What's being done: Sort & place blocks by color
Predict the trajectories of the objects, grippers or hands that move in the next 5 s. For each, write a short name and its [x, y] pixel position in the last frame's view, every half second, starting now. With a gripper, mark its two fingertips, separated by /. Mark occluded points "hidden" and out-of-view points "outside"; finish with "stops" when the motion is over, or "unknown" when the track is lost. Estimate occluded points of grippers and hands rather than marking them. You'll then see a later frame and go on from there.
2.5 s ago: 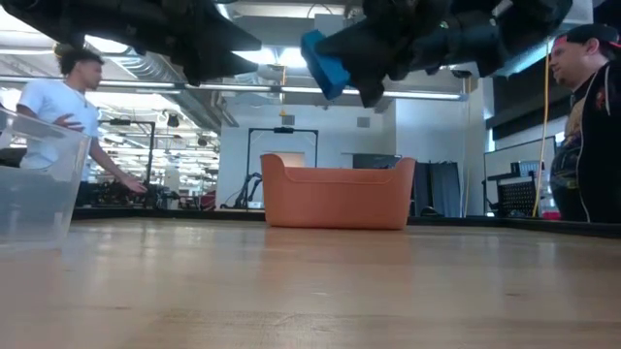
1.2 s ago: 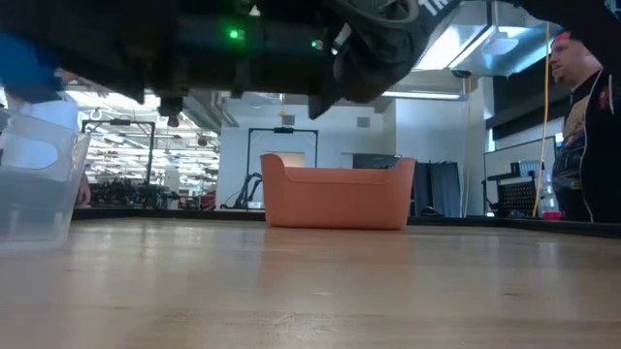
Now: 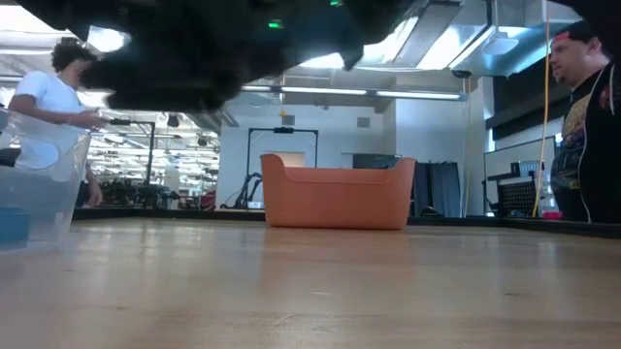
robot's left gripper: [251, 49]/[249, 21] [251, 49]/[249, 22] [251, 50]/[249, 22] [247, 63]/[255, 48] [248, 99]/[253, 83] [261, 69]/[263, 41] stops
robot's right gripper: [87, 72]/[111, 96] [314, 38]/[305, 61] outside/[371, 32] [357, 65]/[374, 69] [357, 83]/[371, 89] [351, 59]/[368, 82] [342, 150]/[369, 163] [350, 193]/[373, 197] [348, 190]/[359, 190] [361, 216]/[371, 214] [367, 220]/[371, 217]

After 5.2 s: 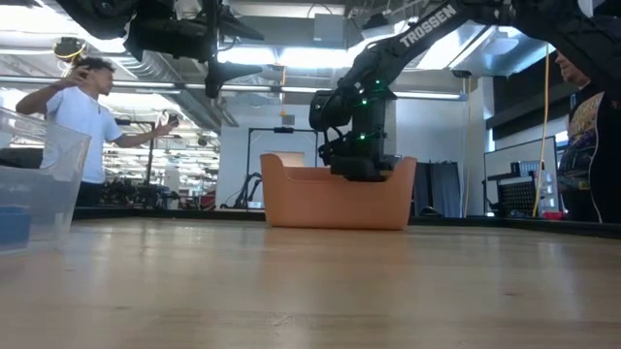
robot's right gripper: [365, 214]/[365, 214] [341, 174]/[342, 174] [368, 201]/[374, 200] [373, 214]/[378, 208] [369, 212]/[370, 206] [373, 227]/[373, 221] [365, 212]/[365, 212] [335, 180]/[335, 180] [329, 154]/[329, 154] [328, 184]/[341, 187] [330, 206]/[347, 203]

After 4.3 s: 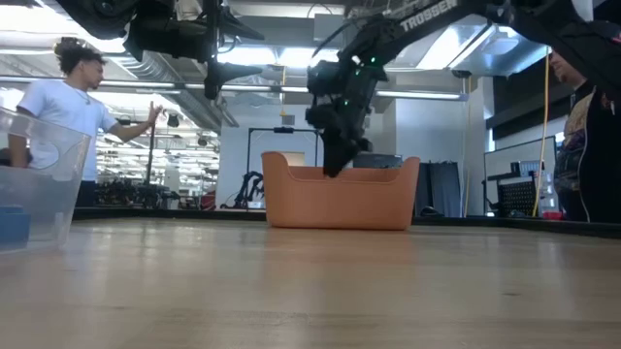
blue block: hidden hidden hidden hidden hidden [341, 97] [356, 42] [350, 39] [331, 37] [326, 39] [305, 36]
robot's left gripper: [262, 68]/[265, 38] [262, 68]/[265, 38] [262, 68]/[265, 38] [262, 68]/[265, 38] [262, 68]/[265, 38] [263, 63]/[264, 33] [271, 60]/[275, 42] [283, 52]/[286, 29] [326, 49]/[330, 24] [329, 40]/[331, 13] [328, 37]/[329, 23]
robot's right gripper: [326, 169]/[331, 172] [329, 201]/[346, 200] [332, 218]/[349, 214] [338, 221]/[347, 218] [336, 190]/[343, 189] [337, 98]/[341, 105] [354, 38]/[354, 53] [347, 36]/[347, 51] [329, 36]/[330, 50] [327, 39]/[328, 51] [324, 34]/[325, 46]

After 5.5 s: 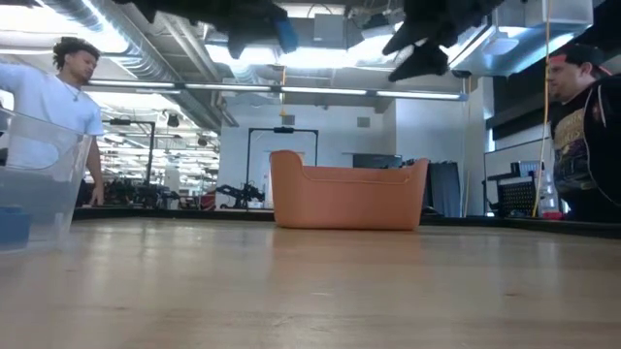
blue block: [284, 32] [263, 21] [258, 10] [159, 11] hidden hidden hidden hidden hidden hidden hidden
robot's left gripper: [287, 30]/[287, 17] [264, 20]/[264, 5] [261, 8]/outside [199, 1]/outside outside outside outside [213, 29]/[215, 4] outside [234, 4]/[234, 4] [210, 25]/[210, 25]
robot's right gripper: [381, 52]/[387, 77] [405, 30]/[411, 65] [405, 27]/[409, 59] [408, 34]/[411, 65] [409, 40]/[412, 69] stops

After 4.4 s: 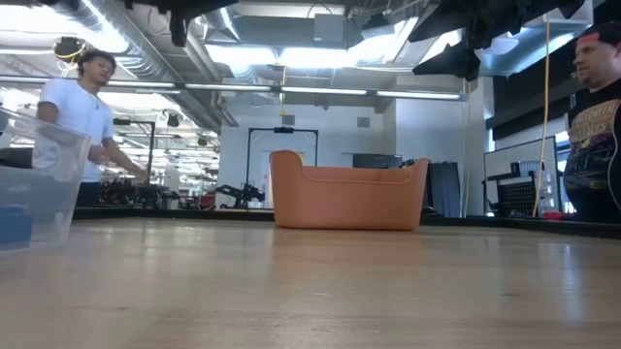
robot's left gripper: outside [213, 23]/[213, 23] [183, 29]/[183, 29] [166, 93]/[166, 93] stops
robot's right gripper: [409, 39]/[413, 71] [409, 41]/[413, 70] [409, 40]/[413, 70] [409, 34]/[413, 70] [409, 35]/[414, 71] [431, 20]/[430, 30] [467, 46]/[467, 47] [497, 56]/[496, 56] [476, 95]/[476, 95] [474, 102]/[473, 103] [474, 102]/[473, 103]

